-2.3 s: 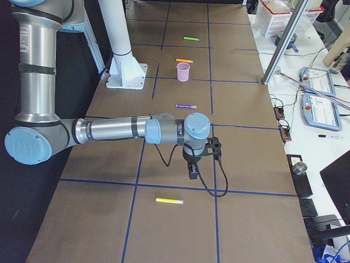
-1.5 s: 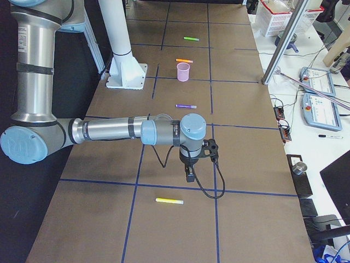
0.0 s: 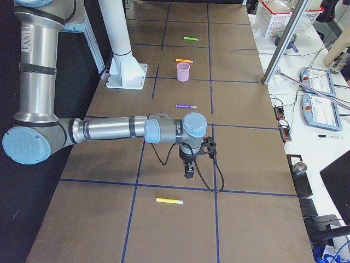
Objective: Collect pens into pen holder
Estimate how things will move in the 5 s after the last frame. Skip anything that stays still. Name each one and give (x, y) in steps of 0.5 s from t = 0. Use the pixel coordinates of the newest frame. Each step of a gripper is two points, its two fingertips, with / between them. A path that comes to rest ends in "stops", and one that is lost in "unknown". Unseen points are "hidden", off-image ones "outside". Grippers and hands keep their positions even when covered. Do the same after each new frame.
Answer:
robot's left gripper: outside/(189, 1) (195, 2)/(191, 6) (195, 9)/(192, 13) (197, 21)/(194, 26) (195, 32)/(193, 37) (191, 36)/(189, 41) (190, 37)/(188, 42) (190, 38)/(188, 42) (190, 40)/(189, 41) (193, 36)/(192, 37) (194, 39)/(193, 40)
robot's right gripper: (184, 157)/(187, 175) (183, 156)/(186, 174) (183, 157)/(186, 175) (183, 157)/(186, 174) (184, 156)/(187, 173) (184, 156)/(188, 173) (184, 156)/(187, 173) (184, 156)/(187, 174) (183, 156)/(186, 173) (184, 152)/(188, 169) (185, 150)/(188, 168)

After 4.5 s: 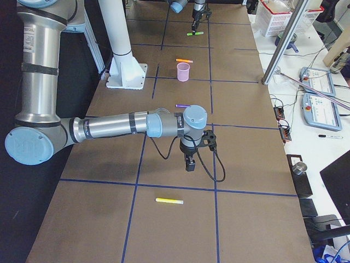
green pen: (195, 33) (195, 37) (192, 46) (188, 55) (185, 66) (184, 70) stops
robot's left gripper: (193, 36)/(193, 37) (194, 39)/(193, 40) (188, 49)/(188, 50) (186, 59)/(185, 61) (186, 62)/(185, 63) (188, 59)/(184, 64) (194, 52)/(190, 58) (196, 39)/(193, 44) (196, 35)/(192, 40) stops
robot's right gripper: (184, 152)/(188, 169) (185, 150)/(188, 168) (185, 150)/(189, 168) (185, 151)/(189, 168) (185, 151)/(189, 168) (184, 151)/(188, 168) (182, 159)/(186, 176) (179, 177)/(182, 194) (173, 187)/(174, 205) (173, 188)/(172, 206) (175, 187)/(174, 204)

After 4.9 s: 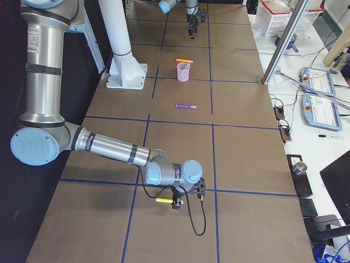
yellow pen: (170, 201) (170, 201) (170, 201) (170, 201) (170, 201) (171, 199) (175, 193) (184, 163) (195, 118) (193, 80) (192, 61)
robot's left gripper: (195, 35)/(192, 40) (195, 34)/(192, 40) (196, 34)/(192, 40) (196, 34)/(193, 40) (196, 34)/(193, 40) (196, 34)/(193, 39) (196, 34)/(193, 39) (196, 34)/(193, 39) (195, 35)/(192, 41) (196, 36)/(192, 43) (194, 40)/(189, 47)
robot's right gripper: (174, 187)/(173, 204) (177, 189)/(175, 205) (175, 192)/(173, 205) (173, 193)/(171, 207) (172, 196)/(170, 207) (171, 198)/(169, 206) (172, 197)/(172, 200) (189, 164)/(189, 167) (196, 117)/(197, 119) (197, 75)/(198, 77) (193, 59)/(193, 61)

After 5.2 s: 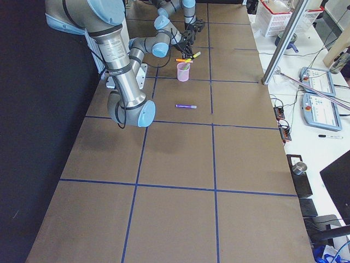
yellow pen: (192, 58) (189, 62) (185, 67) stops
robot's left gripper: (193, 41)/(188, 48) (190, 44)/(185, 51) (189, 44)/(185, 51) (187, 47)/(183, 53) (186, 50)/(182, 56) (187, 54)/(183, 60) (187, 56)/(183, 63) (186, 59)/(184, 64) (186, 61)/(185, 63) (186, 61)/(186, 62) (193, 55)/(192, 56)
robot's right gripper: (193, 57)/(193, 59) (192, 56)/(192, 58) (190, 58)/(189, 61) (188, 55)/(187, 64) (191, 57)/(189, 66) (194, 63)/(193, 73) (194, 66)/(193, 76) (193, 67)/(192, 77) stops

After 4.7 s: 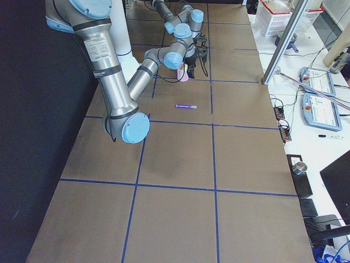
robot's left gripper: (187, 60)/(187, 61) (197, 52)/(196, 53) (192, 59)/(192, 60) (188, 63)/(188, 64) (189, 61)/(187, 64) (193, 54)/(191, 59) (197, 43)/(195, 47) (196, 39)/(194, 43) stops
robot's right gripper: (194, 67)/(193, 78) (195, 70)/(193, 80) (195, 71)/(193, 82) (195, 71)/(193, 82) (195, 71)/(193, 82) (195, 77)/(193, 87) (192, 89)/(190, 98) (190, 98)/(188, 106) (187, 100)/(187, 109) (187, 102)/(187, 110) (187, 106)/(187, 109)

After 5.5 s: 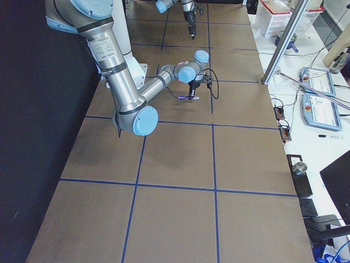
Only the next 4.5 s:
purple pen: (189, 98) (186, 72) (185, 64) (184, 56) (185, 55) (186, 59) (186, 61) (186, 63) (185, 66) (184, 69)
robot's right gripper: (190, 97)/(189, 99) (187, 73)/(187, 75) (186, 60)/(186, 62) (186, 53)/(186, 55) (186, 54)/(186, 56) (188, 57)/(188, 59) (188, 60)/(188, 62) (188, 60)/(188, 62) (187, 54)/(187, 63) (192, 56)/(192, 67)

